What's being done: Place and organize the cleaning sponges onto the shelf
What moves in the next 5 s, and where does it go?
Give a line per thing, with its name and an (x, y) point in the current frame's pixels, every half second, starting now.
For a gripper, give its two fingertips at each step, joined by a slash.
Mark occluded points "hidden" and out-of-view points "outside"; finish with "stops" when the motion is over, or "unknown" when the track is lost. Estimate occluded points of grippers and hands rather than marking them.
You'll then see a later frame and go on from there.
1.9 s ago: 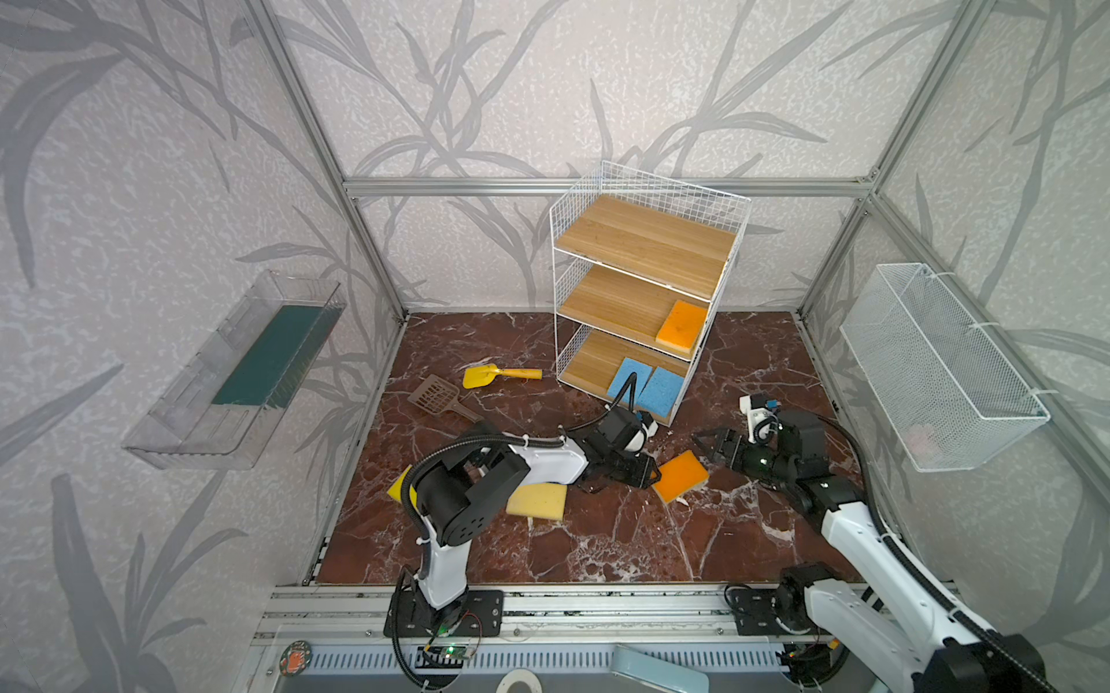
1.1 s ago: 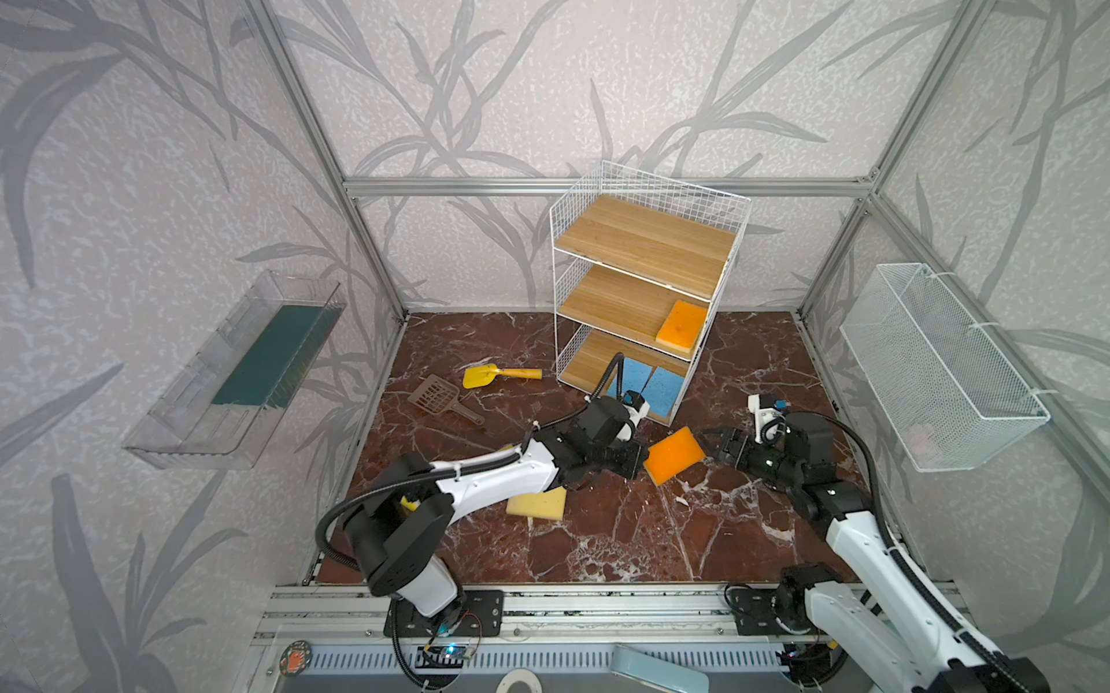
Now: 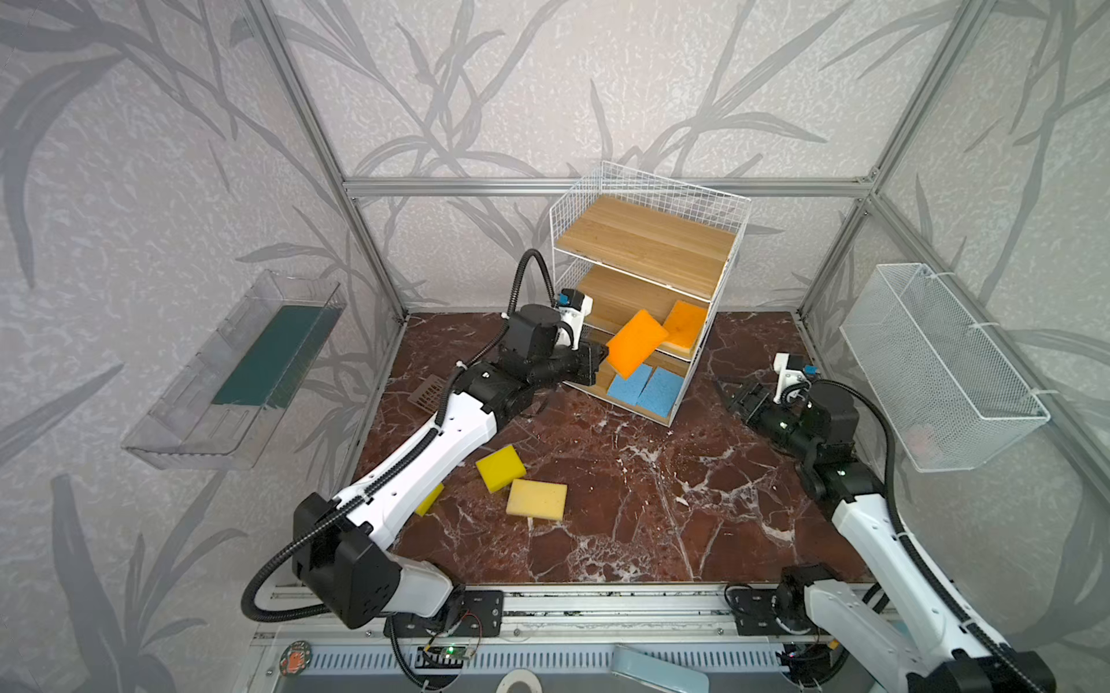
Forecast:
orange sponge: (636, 343) (637, 333) (642, 312) (645, 308) stops
robot's left gripper: (608, 351)/(608, 351) (609, 341)/(610, 341) (616, 320)/(617, 320) (620, 315)/(621, 315) (622, 311)/(623, 311) (626, 310)/(627, 310) (622, 311)/(636, 308) (617, 330)/(638, 326) (586, 407)/(608, 407) (527, 452)/(547, 447) (490, 466)/(507, 455)
robot's right gripper: (714, 378)/(730, 393) (717, 373)/(733, 389) (714, 375)/(728, 391) (712, 373)/(725, 389) (712, 373)/(725, 390) (709, 375)/(722, 392) (709, 376)/(722, 392) (707, 379)/(720, 395) (639, 450)/(659, 449) (586, 492)/(612, 486) (553, 503)/(576, 494)

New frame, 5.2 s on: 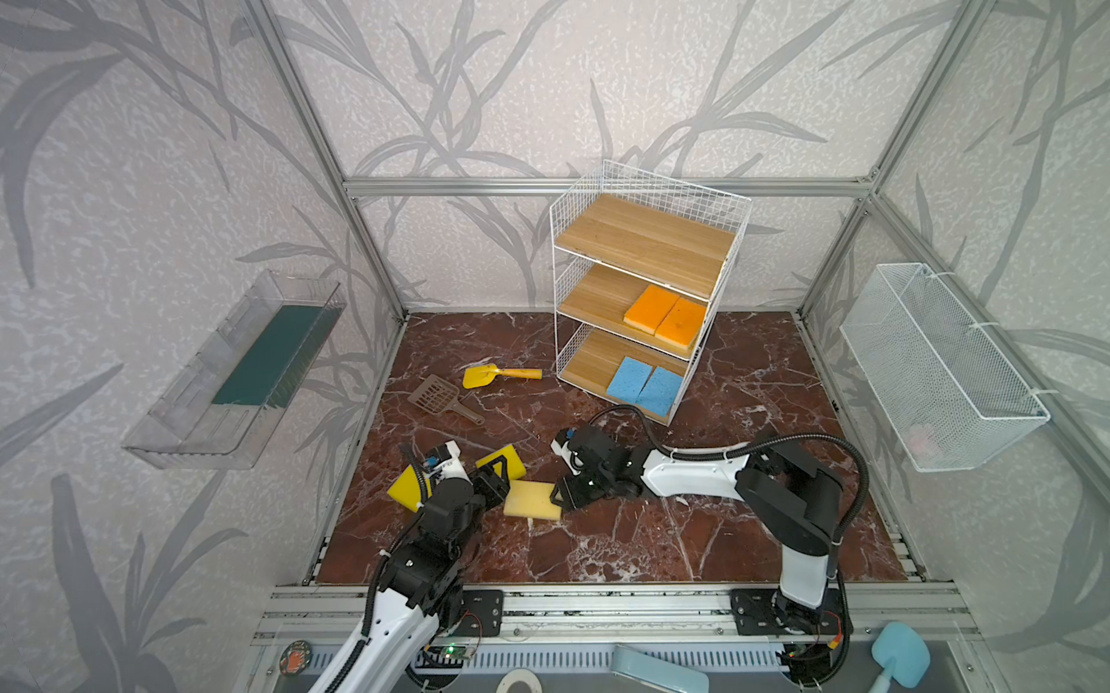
orange sponge with pale yellow side: (532, 501) (548, 492) (574, 469) (589, 450) (583, 445) (587, 446) hidden hidden hidden (604, 483) (602, 483)
robot's left gripper: (485, 470)/(503, 459) (498, 474)/(518, 463) (540, 462)/(558, 455) (556, 442)/(569, 436) (577, 437)/(581, 435) (579, 436)/(583, 435) (560, 444)/(566, 445) (582, 454)/(593, 461) (589, 464)/(617, 479) (589, 472)/(619, 484) (567, 472)/(583, 473)
robot's right gripper: (551, 500)/(564, 495) (565, 485)/(567, 485) (604, 450)/(605, 449) (616, 443)/(617, 442) (607, 438)/(608, 438) (611, 436)/(628, 433) (625, 431)/(646, 431) (629, 434)/(651, 435) (636, 432)/(659, 433) (634, 440)/(655, 441) (634, 463)/(637, 463)

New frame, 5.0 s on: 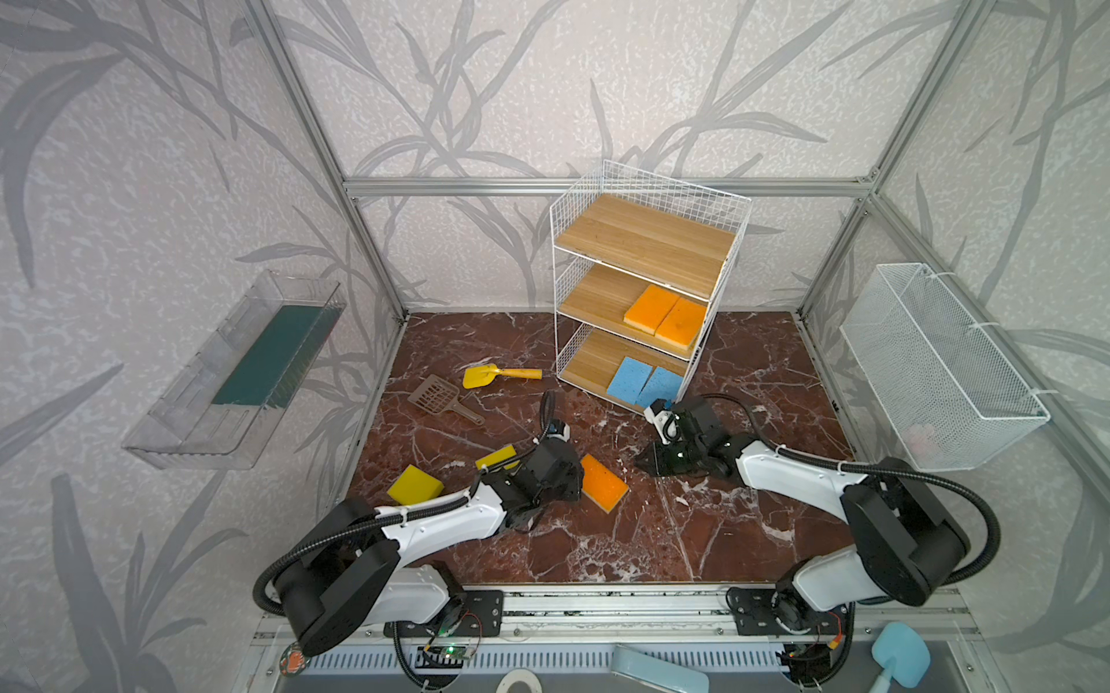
orange sponge with pale yellow side: (602, 483) (595, 485) (584, 482) (578, 480) (581, 480) (590, 475) (586, 471) (585, 424) (598, 377) (611, 330) (616, 297)
robot's left gripper: (567, 472)/(583, 473) (557, 480)/(577, 479) (532, 479)/(549, 476) (538, 486)/(555, 483) (547, 490)/(566, 485) (558, 479)/(573, 474) (565, 476)/(567, 475) (562, 427)/(563, 427) (570, 343)/(571, 343) (593, 310)/(593, 310) (594, 296)/(595, 296)
robot's right gripper: (634, 463)/(637, 463) (623, 487)/(624, 487) (588, 501)/(590, 500) (593, 479)/(600, 477) (605, 463)/(622, 459) (620, 457)/(637, 455) (622, 457)/(638, 455) (628, 449)/(645, 447) (646, 451)/(663, 449) stops

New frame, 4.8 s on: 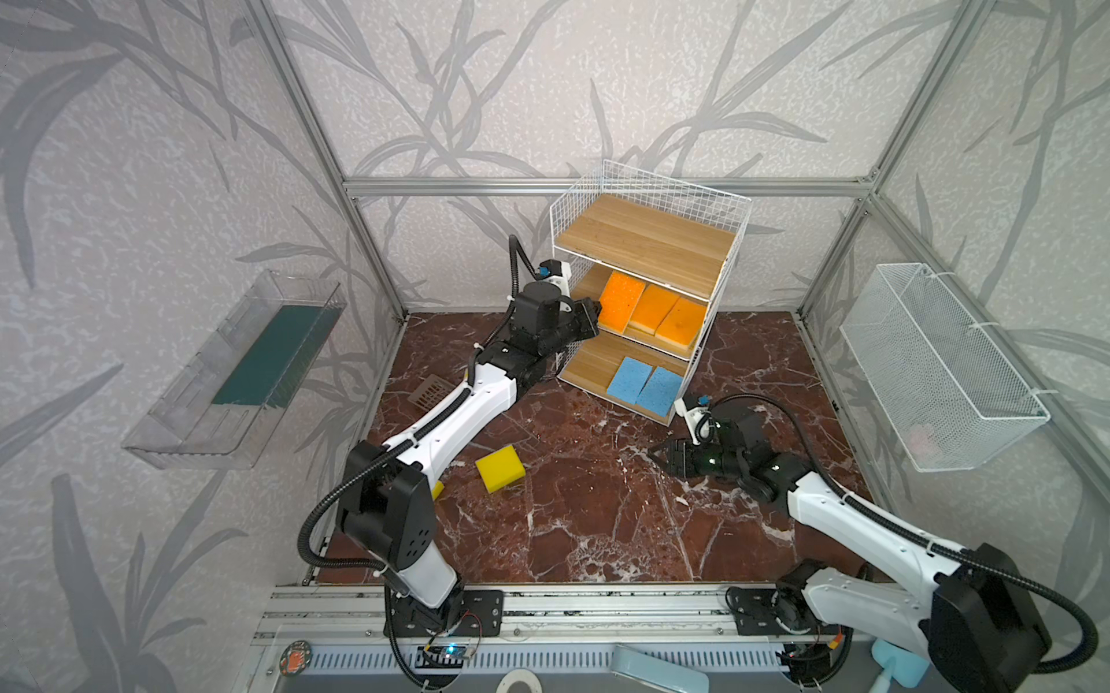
robot's left gripper: (597, 304)/(598, 304) (597, 287)/(598, 287) (596, 292)/(597, 292) (594, 303)/(606, 299) (591, 304)/(611, 299) (582, 312)/(604, 307) (545, 374)/(577, 367) (508, 423)/(544, 414) (480, 456)/(513, 443) (473, 462)/(505, 448) (473, 463)/(505, 449)
robot's right gripper: (649, 453)/(665, 451) (648, 451)/(664, 450) (647, 452)/(664, 451) (647, 453)/(663, 451) (647, 453)/(663, 451) (647, 453)/(663, 452) (634, 465)/(650, 460) (576, 474)/(594, 465) (526, 467)/(546, 459) (504, 475)/(523, 466) (516, 473)/(520, 471)

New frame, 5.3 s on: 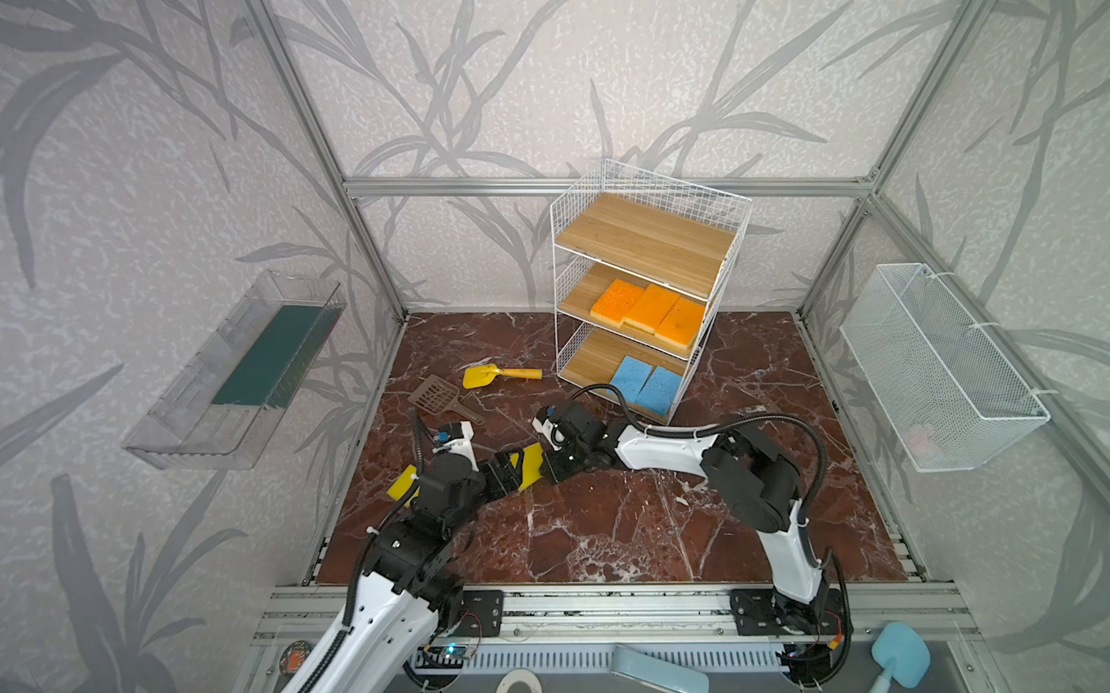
yellow sponge: (527, 466) (581, 433) (587, 428) (588, 421) (586, 409) (592, 337) (634, 253) (676, 251) (700, 254) (694, 255) (682, 259)
robot's left gripper: (490, 463)/(521, 451) (535, 443)/(563, 436) (568, 421)/(593, 418) (591, 421)/(604, 419) (593, 408)/(597, 408) (599, 332)/(604, 331) (644, 248)/(649, 247) (684, 243)/(689, 242) (705, 244)/(721, 241) (685, 238)/(725, 231) (653, 239)/(698, 240)
robot's right gripper: (540, 471)/(541, 471) (595, 442)/(596, 442) (601, 437)/(602, 436) (602, 433)/(603, 433) (602, 432)/(615, 428) (617, 436)/(632, 432) (623, 447)/(639, 442) stops

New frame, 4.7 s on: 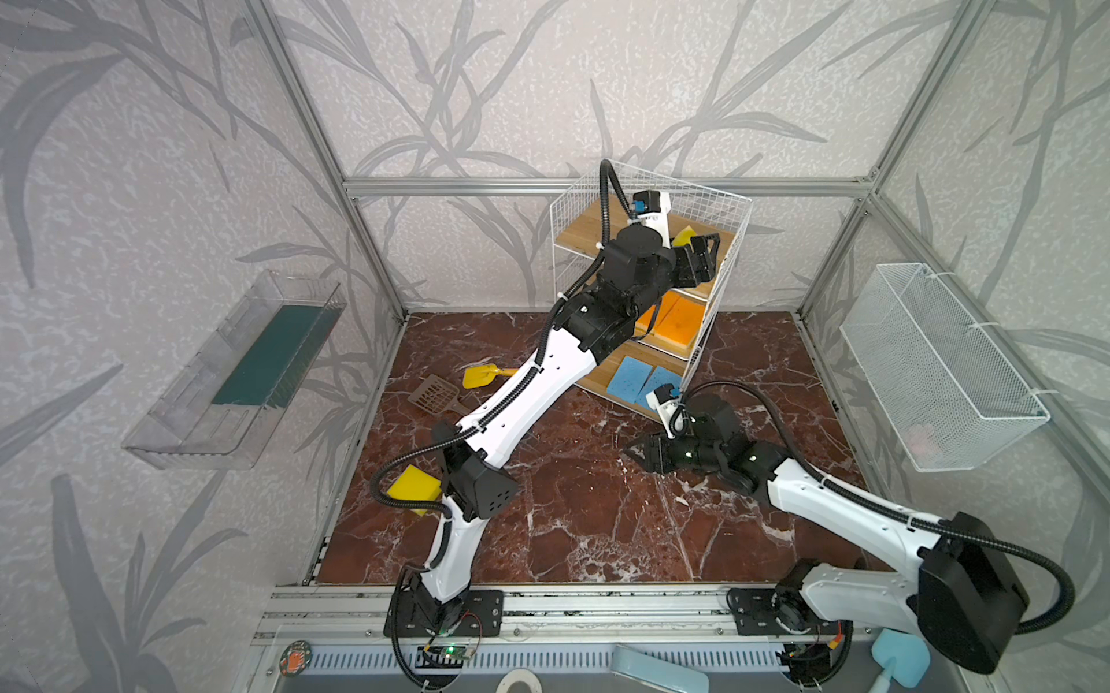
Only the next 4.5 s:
yellow sponge: (690, 255) (678, 262) (673, 263) stops
yellow sponge: (414, 489) (414, 489) (414, 489) (414, 489) (414, 489) (414, 489) (414, 489) (422, 482) (446, 470) (528, 449)
robot's left gripper: (675, 241)/(716, 236) (644, 239)/(690, 242) (613, 231)/(667, 236) (546, 291)/(588, 287) (449, 403)/(493, 380) (412, 474)/(444, 437) (400, 499)/(424, 457) (403, 502)/(420, 463) (423, 477)/(439, 448) (511, 436)/(533, 422)
robot's right gripper: (624, 448)/(639, 444) (622, 452)/(638, 448) (622, 454)/(638, 450) (621, 456)/(637, 452) (604, 476)/(620, 470) (604, 475)/(620, 469) (604, 477)/(620, 471) (604, 478)/(620, 472) (604, 478)/(620, 472) (616, 465)/(632, 460)

